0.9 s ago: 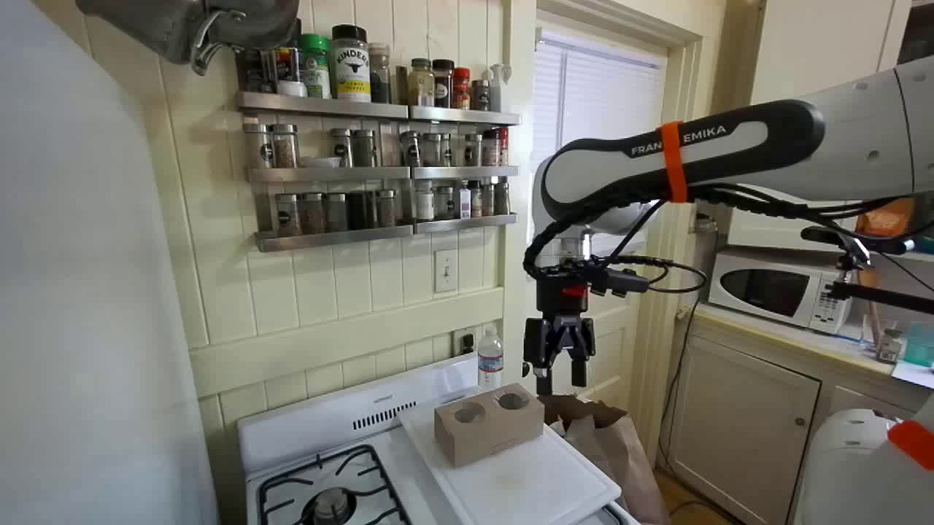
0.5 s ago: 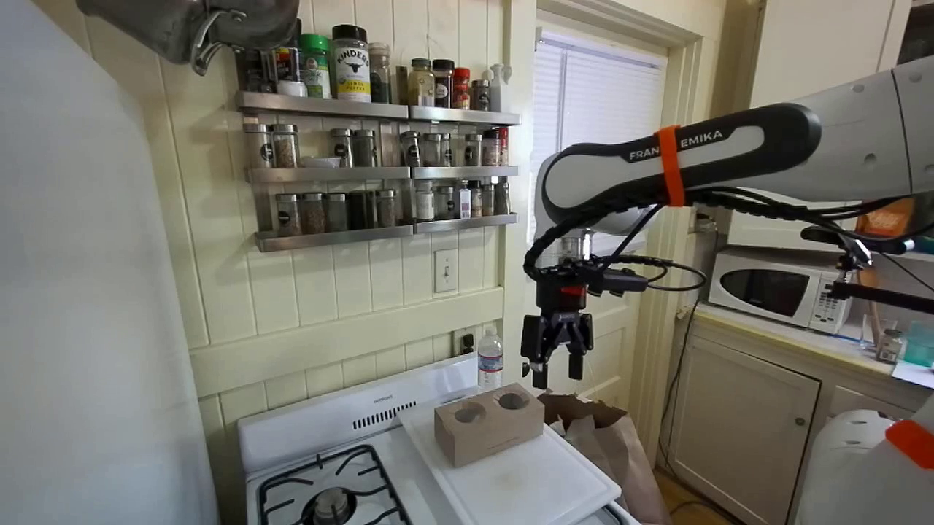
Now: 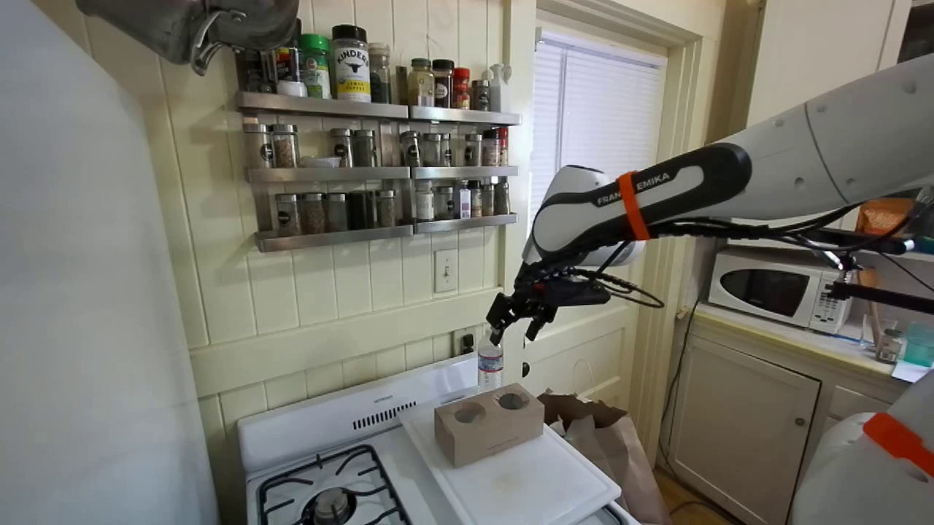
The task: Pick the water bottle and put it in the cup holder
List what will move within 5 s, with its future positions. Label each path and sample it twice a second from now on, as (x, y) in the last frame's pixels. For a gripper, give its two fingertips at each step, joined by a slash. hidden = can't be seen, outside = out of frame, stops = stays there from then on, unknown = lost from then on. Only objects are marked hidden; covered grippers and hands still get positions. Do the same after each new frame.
clear plastic water bottle: (490, 363) (490, 363) (490, 363) (490, 363) (490, 363) (489, 363) (488, 362) (484, 354) (477, 343) (471, 331) (475, 329)
gripper: (530, 340)/(497, 345) (524, 344)/(491, 349) (523, 334)/(492, 341) (516, 329)/(486, 338) (508, 327)/(479, 337) (494, 332)/(479, 337) (489, 331)/(479, 335) (488, 331)/(479, 334) (484, 322)/(474, 325) (476, 298)/(465, 300) (477, 284)/(466, 286)

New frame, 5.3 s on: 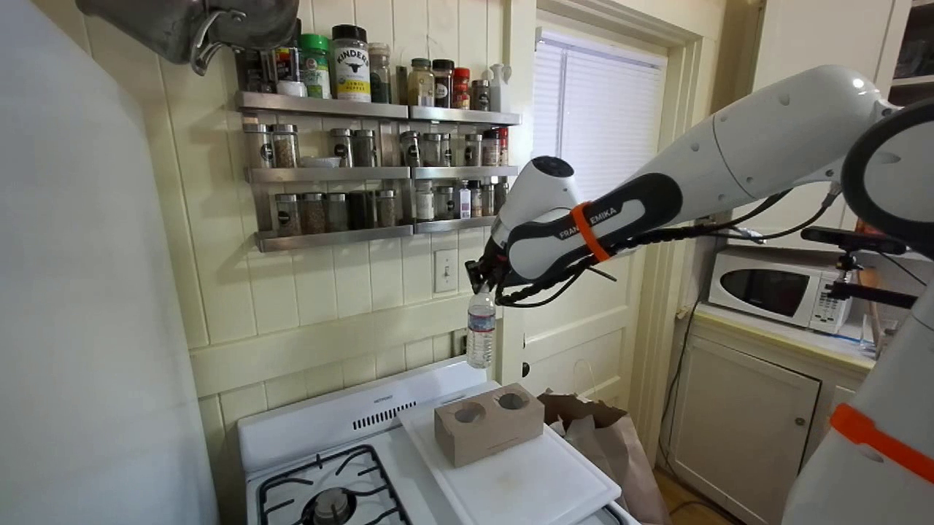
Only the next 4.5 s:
clear plastic water bottle: (480, 330) (499, 341) (505, 356) (508, 362) (511, 367) (512, 375) (515, 382) (515, 394) stops
gripper: (487, 289)/(476, 291) (503, 296)/(492, 299) (507, 313)/(497, 316) (515, 321)/(505, 324) (514, 325)/(504, 328) (512, 328)/(502, 332) (518, 340)/(509, 344) (524, 340)/(509, 346) (530, 328)/(502, 338) (532, 326)/(502, 334)

